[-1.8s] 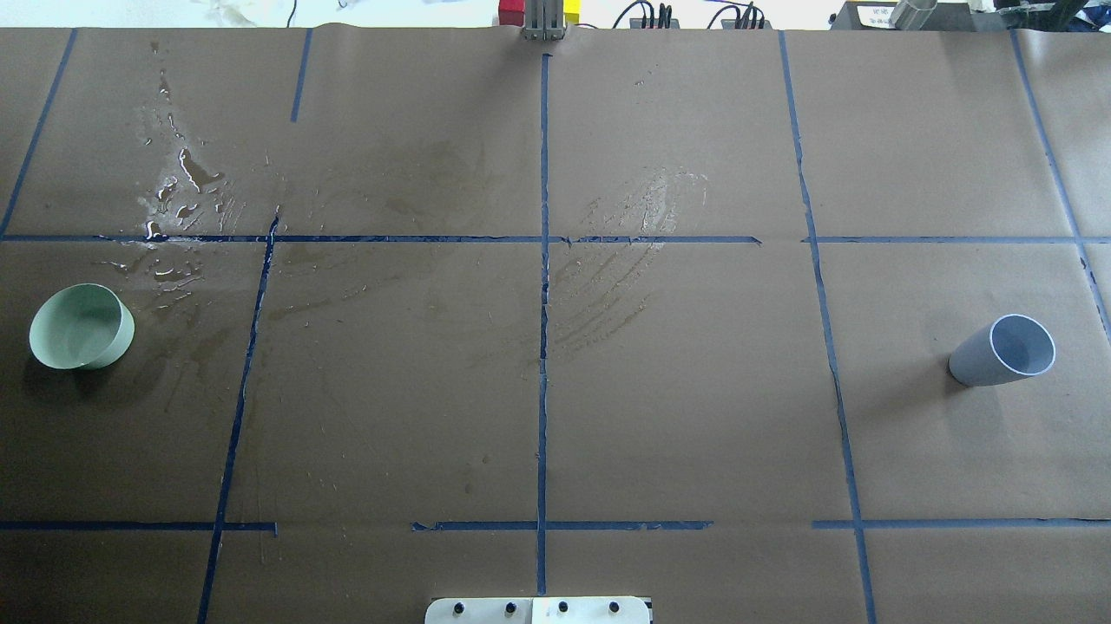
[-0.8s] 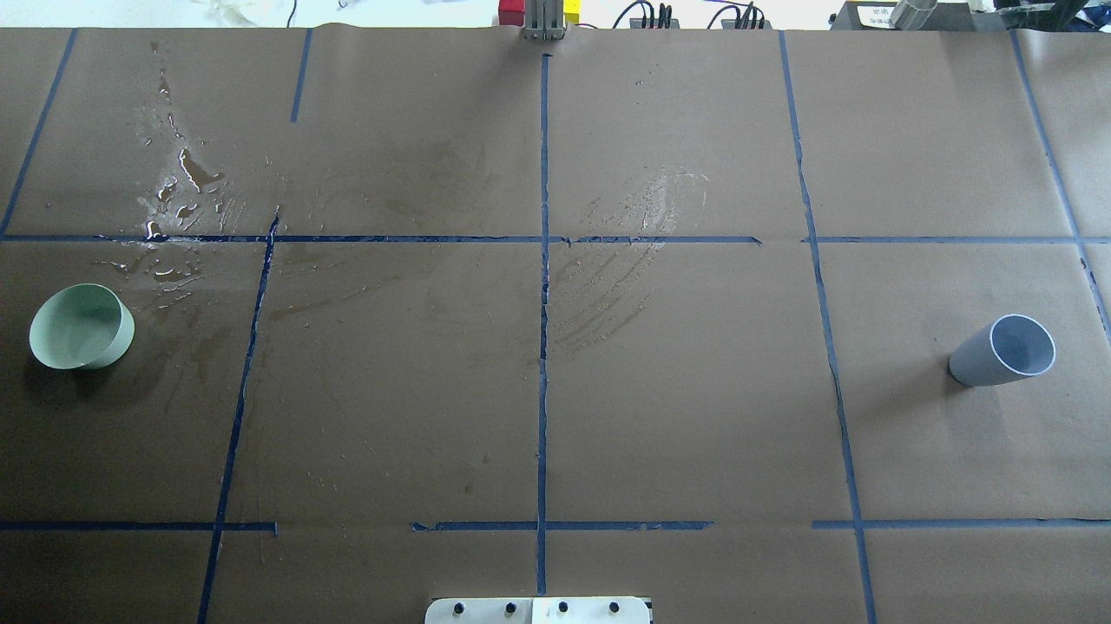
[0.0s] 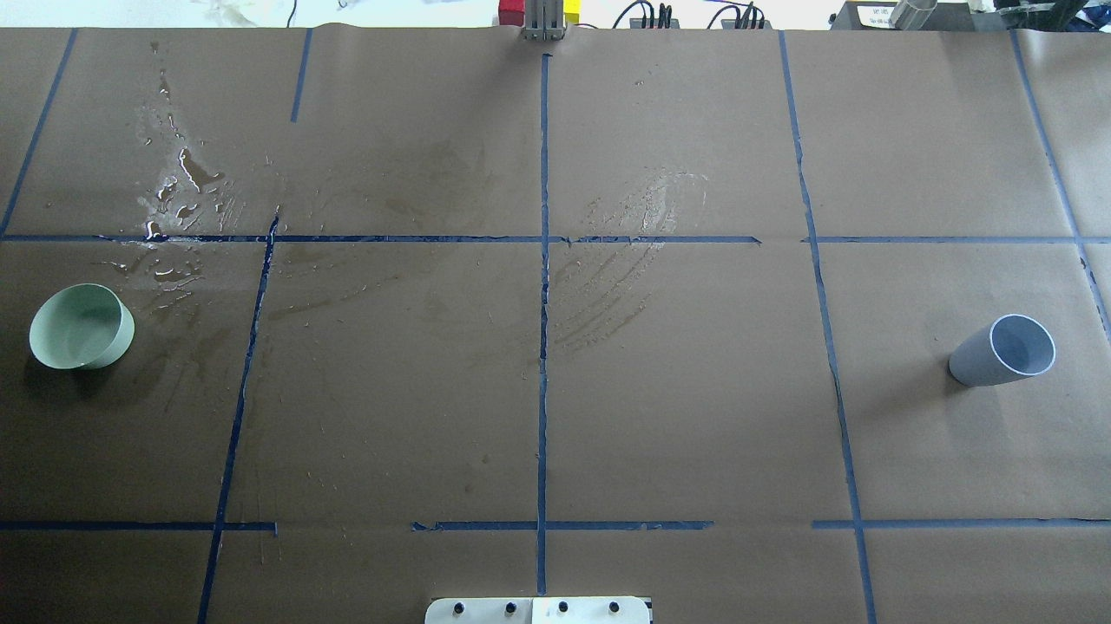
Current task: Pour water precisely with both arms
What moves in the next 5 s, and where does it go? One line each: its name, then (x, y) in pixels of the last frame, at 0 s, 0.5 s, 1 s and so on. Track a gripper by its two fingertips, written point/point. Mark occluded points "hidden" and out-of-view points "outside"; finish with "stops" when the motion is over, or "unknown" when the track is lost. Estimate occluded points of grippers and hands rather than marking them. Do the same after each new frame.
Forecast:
mint green bowl: (82, 328) (82, 328) (82, 328) (82, 328) (82, 328) (91, 328) (163, 284) (314, 245) (471, 264) (547, 290) (552, 293)
robot's left gripper: outside outside outside outside/(42, 337) (14, 343)/(58, 337) (64, 328)/(65, 328) (149, 279)/(150, 279) (308, 249)/(310, 248) (446, 286)/(448, 285) (503, 304)/(505, 304) (501, 307)/(511, 304)

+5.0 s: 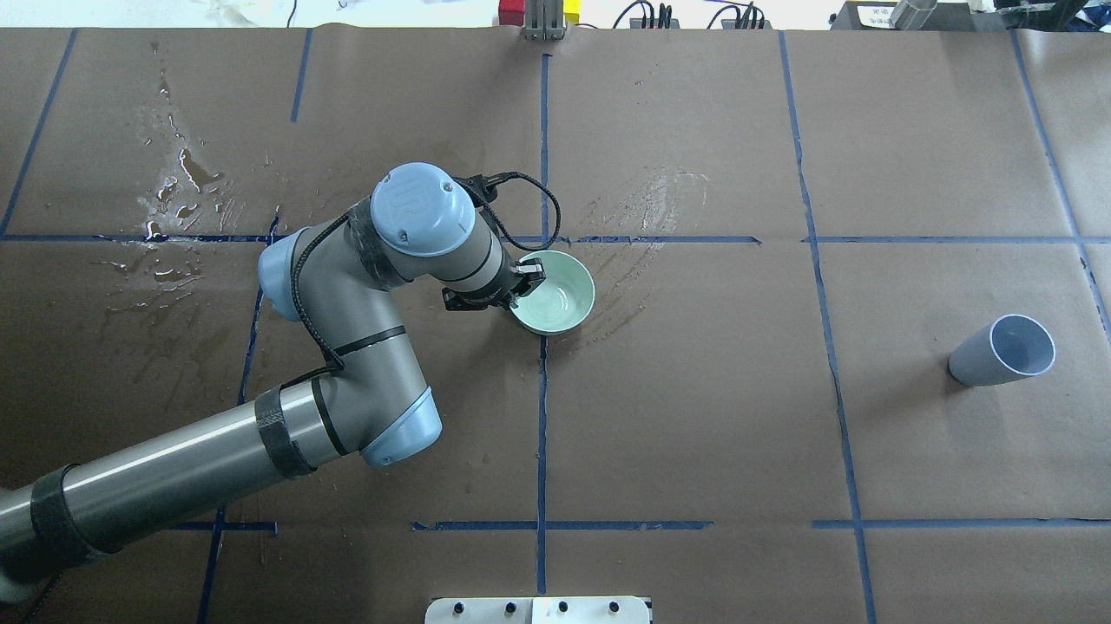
robot's left gripper: (500, 307)/(511, 303) (441, 280)/(494, 268) (271, 241)/(336, 240) outside/(65, 222) outside outside stops
robot's right gripper: outside outside outside outside outside (1039, 261)/(1109, 255) (1037, 336)/(1106, 330) (1058, 361)/outside (1034, 366)/(1101, 360) (1004, 374)/(1071, 368) (1000, 388)/(1065, 382)

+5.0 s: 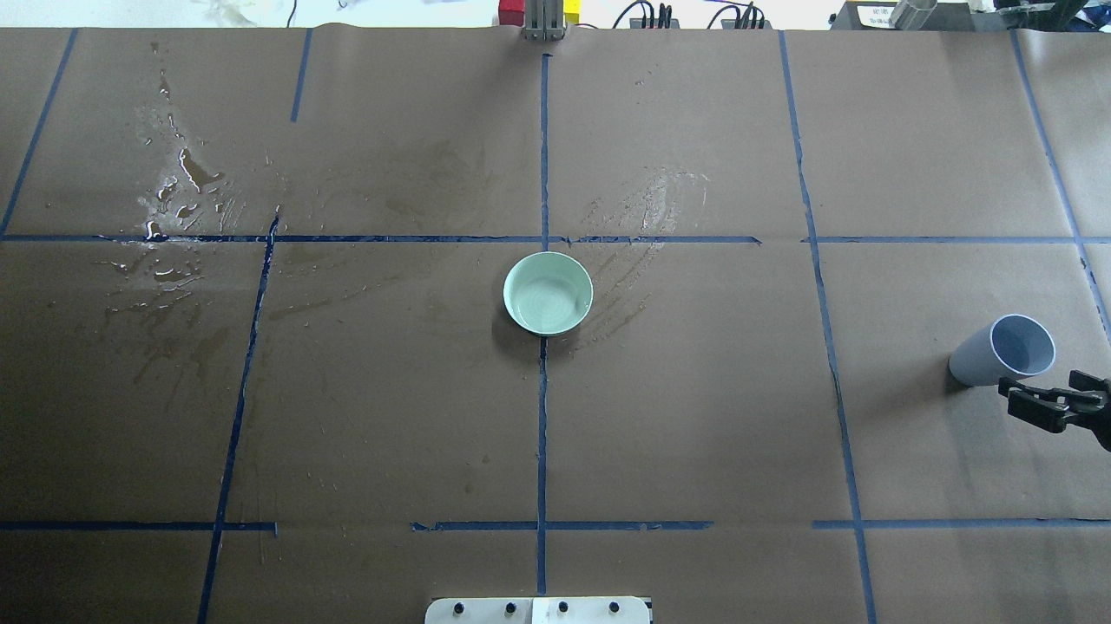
tall blue cup: (1003, 350) (1003, 350) (1003, 350) (1003, 350) (1004, 349) (1004, 348) (1005, 347) (1004, 339) (993, 333) (942, 317) (861, 293)
robot's right gripper: (999, 389)/(1065, 383) (986, 385)/(1051, 379) (971, 379)/(1036, 372) (962, 372)/(1027, 365) (961, 365)/(1027, 359) (961, 363)/(1025, 357) (964, 357)/(1018, 352) (962, 351)/(1017, 346) (938, 344)/(993, 334) (884, 332)/(939, 319) (797, 305)/(854, 292)

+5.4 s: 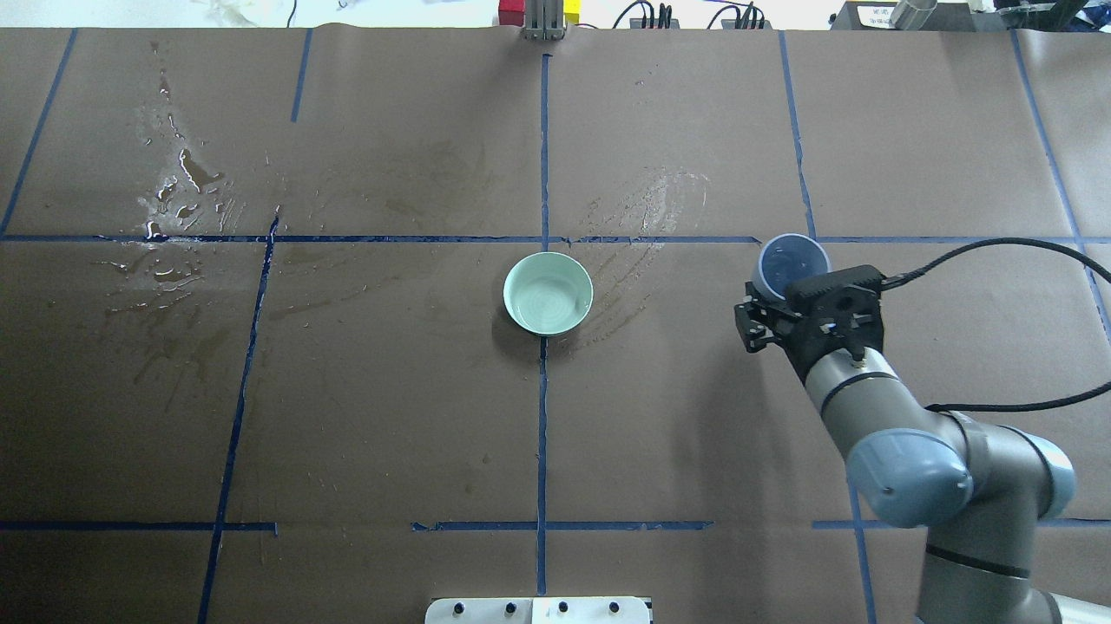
tall blue cup: (790, 272) (677, 250) (660, 243) (634, 242) (614, 244) (617, 249) (619, 254) (619, 257) (613, 255) (596, 248) (599, 229)
robot's right gripper: (718, 284)/(777, 270) (659, 277)/(715, 259) (635, 272)/(684, 245) (614, 269)/(654, 236) (606, 271)/(640, 236) (611, 276)/(640, 238) (611, 280)/(637, 242) (610, 281)/(635, 242) (606, 279)/(632, 241) (586, 271)/(617, 235) (577, 252)/(622, 221)

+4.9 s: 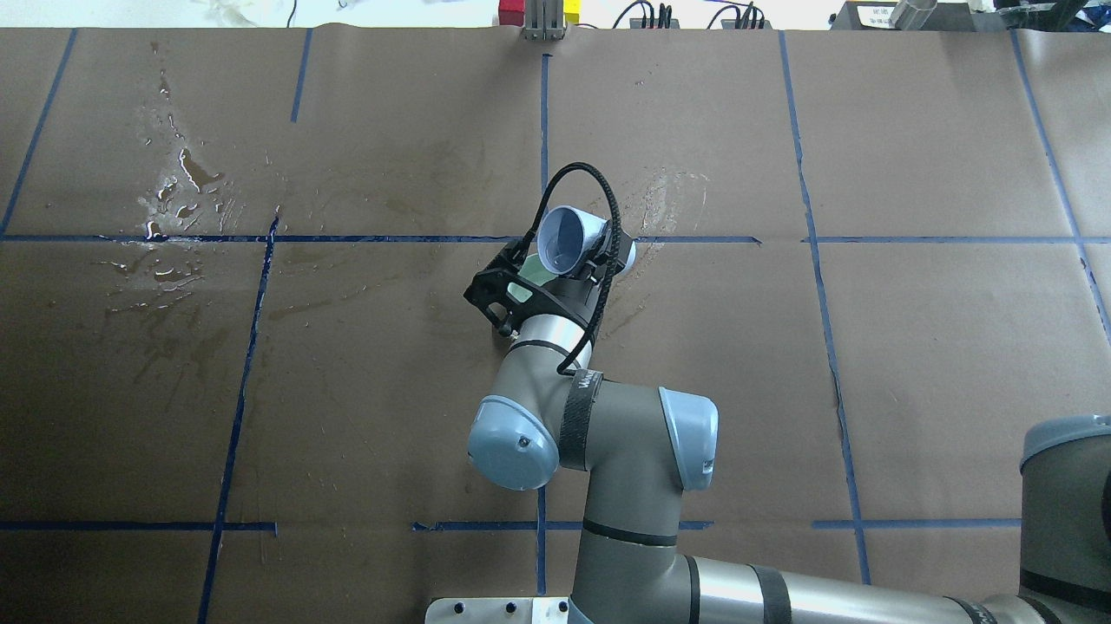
tall blue cup: (585, 244) (632, 191) (689, 172) (808, 188) (922, 208) (966, 238) (991, 259) (1000, 267) (998, 272) stops
robot's right gripper: (574, 260)/(615, 228) (607, 227)/(660, 199) (673, 203)/(734, 183) (765, 212)/(827, 199) (873, 234)/(934, 225) (922, 261)/(978, 255) (950, 279)/(1004, 274) (958, 285)/(1012, 280) (958, 287)/(1011, 284) stops

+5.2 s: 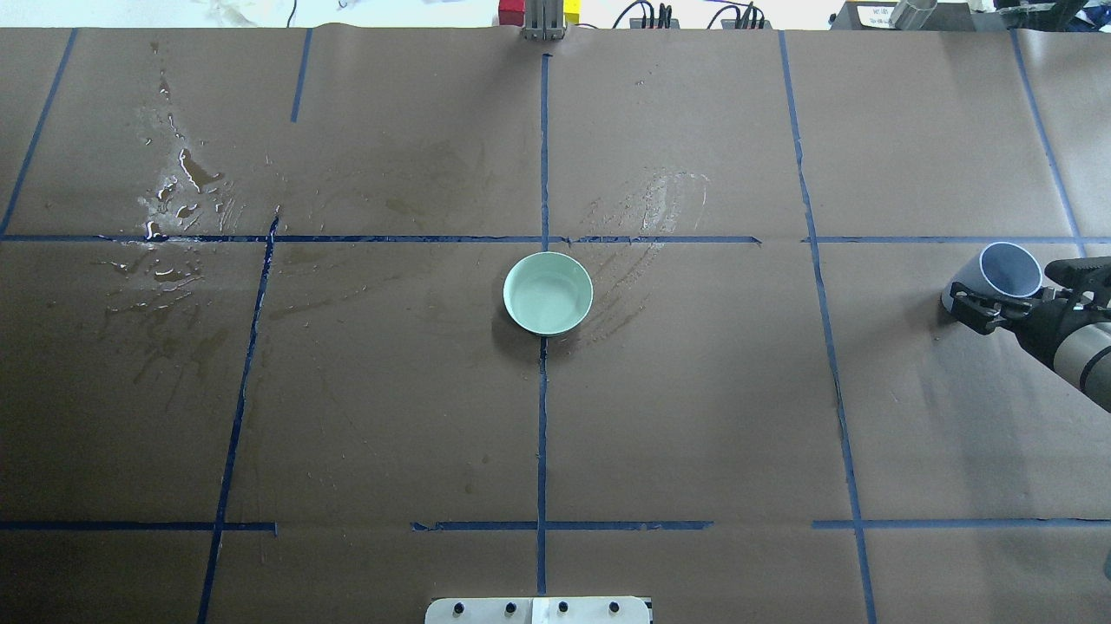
robot's left gripper: outside outside outside outside outside outside outside/(30, 179) (228, 228)/(299, 227) (388, 264)/(457, 261) (445, 282)/(507, 274) (470, 298)/(520, 287)
robot's right gripper: (952, 294)/(1015, 290) (953, 283)/(1017, 279) (966, 266)/(1032, 262) (971, 260)/(1038, 253) (995, 231)/(1063, 221) (1073, 208)/outside outside outside outside outside outside

